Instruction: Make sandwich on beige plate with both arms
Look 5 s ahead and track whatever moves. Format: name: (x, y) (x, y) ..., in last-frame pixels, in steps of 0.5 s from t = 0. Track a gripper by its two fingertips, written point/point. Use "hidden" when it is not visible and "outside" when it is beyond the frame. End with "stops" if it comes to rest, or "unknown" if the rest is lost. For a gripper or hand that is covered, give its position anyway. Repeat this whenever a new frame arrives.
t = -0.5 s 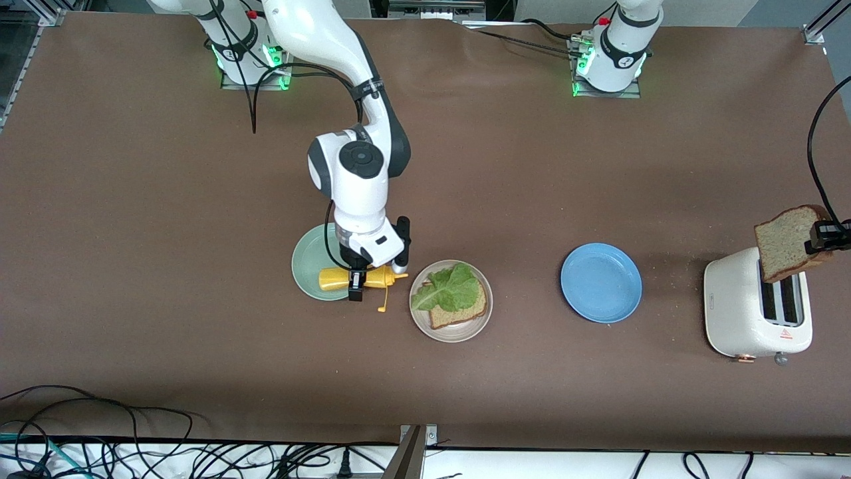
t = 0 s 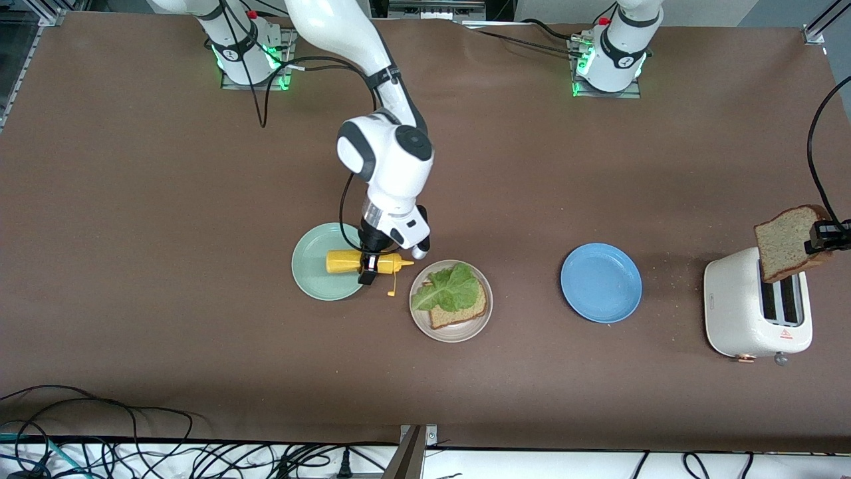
yellow mustard bottle: (364, 262) (352, 266) (340, 270) (335, 303) (270, 324) (246, 299) (237, 263) (246, 248) (257, 248) (256, 251) (249, 255)
slice of bread: (791, 242) (771, 243) (751, 245) (635, 242) (524, 273) (466, 297) (453, 294) (446, 295) (447, 297) stops
robot's left gripper: (807, 248)/(813, 248) (807, 248)/(812, 248) (774, 250)/(779, 250) (647, 250)/(651, 250) (537, 279)/(541, 277) (478, 301)/(481, 299) (465, 296)/(468, 294) (458, 296)/(461, 294) (459, 299)/(462, 297) (462, 306)/(475, 297) (464, 309)/(486, 293)
robot's right gripper: (360, 276)/(360, 273) (357, 271)/(358, 268) (338, 281)/(340, 277) (325, 310)/(328, 307) (287, 331)/(290, 327) (270, 303)/(271, 299) (257, 260)/(258, 256) (270, 250)/(270, 246) (276, 249)/(277, 245) (269, 266)/(273, 239) (232, 280)/(239, 244)

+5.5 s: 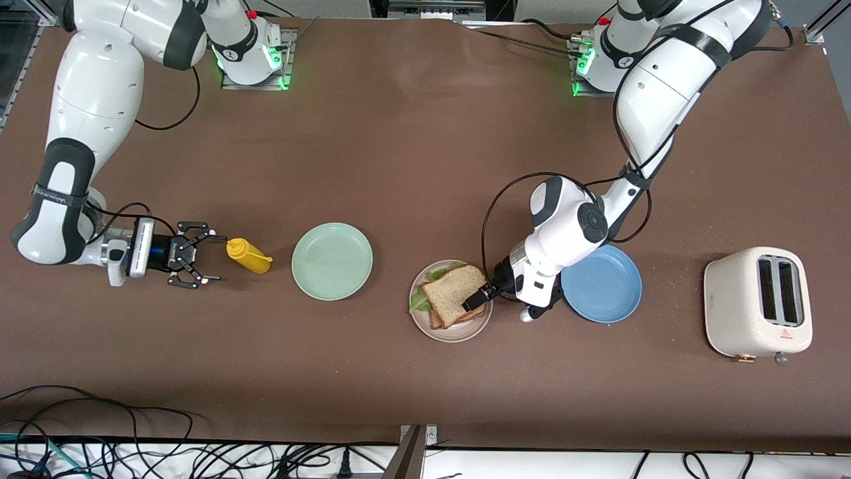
robot's left gripper: (464, 306)/(487, 290) (470, 313)/(493, 297) (489, 322)/(512, 304) (561, 293)/(596, 279) (649, 247)/(696, 244) (670, 239)/(720, 235) (673, 241)/(721, 235) stops
robot's right gripper: (222, 276)/(227, 240) (198, 292)/(205, 253) (179, 301)/(194, 266) (137, 260)/(172, 236) (99, 193)/(146, 183) (60, 165)/(112, 163) (68, 168)/(120, 169) (60, 172)/(112, 174) stops

